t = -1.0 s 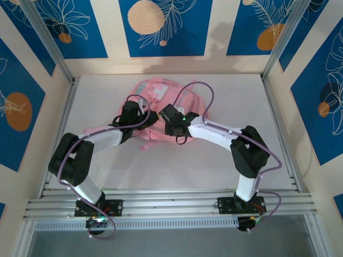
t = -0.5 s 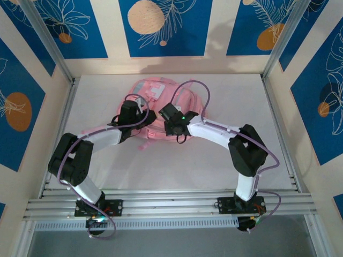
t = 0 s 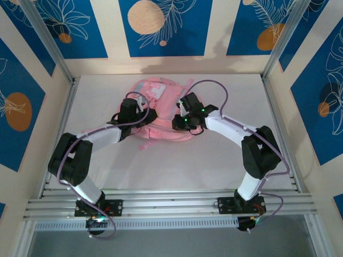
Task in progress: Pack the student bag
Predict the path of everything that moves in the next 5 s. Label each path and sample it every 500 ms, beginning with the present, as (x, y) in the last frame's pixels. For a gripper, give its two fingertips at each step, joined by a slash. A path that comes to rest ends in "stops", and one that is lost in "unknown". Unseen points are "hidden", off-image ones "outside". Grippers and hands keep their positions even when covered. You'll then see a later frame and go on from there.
robot's left gripper: (157, 113)/(157, 113) (155, 114)/(155, 114) (155, 114)/(155, 114) (154, 111)/(154, 111) (150, 109)/(150, 109) (147, 104)/(147, 104) (132, 108)/(141, 104) (133, 126)/(140, 121) (139, 124)/(143, 121) (139, 121)/(143, 119) (136, 118)/(140, 116)
robot's right gripper: (175, 126)/(177, 126) (170, 129)/(178, 128) (175, 130)/(175, 129) (184, 122)/(185, 122) (183, 115)/(184, 114) (171, 126)/(171, 126) (152, 128)/(153, 128) (149, 128)/(150, 127) (163, 129)/(164, 129) (188, 121)/(188, 121) (188, 115)/(189, 115)

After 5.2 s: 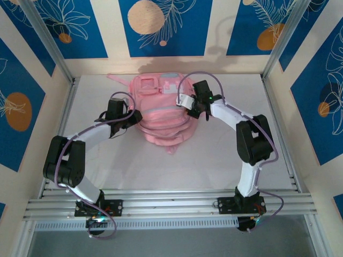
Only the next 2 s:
robot's left gripper: (136, 118)/(140, 116) (129, 122)/(136, 118) (108, 115)/(122, 112) (95, 129)/(112, 128) (101, 124)/(119, 124)
robot's right gripper: (188, 108)/(188, 108) (186, 103)/(190, 91) (196, 117)/(212, 106) (213, 125)/(232, 123) (218, 120)/(236, 120)

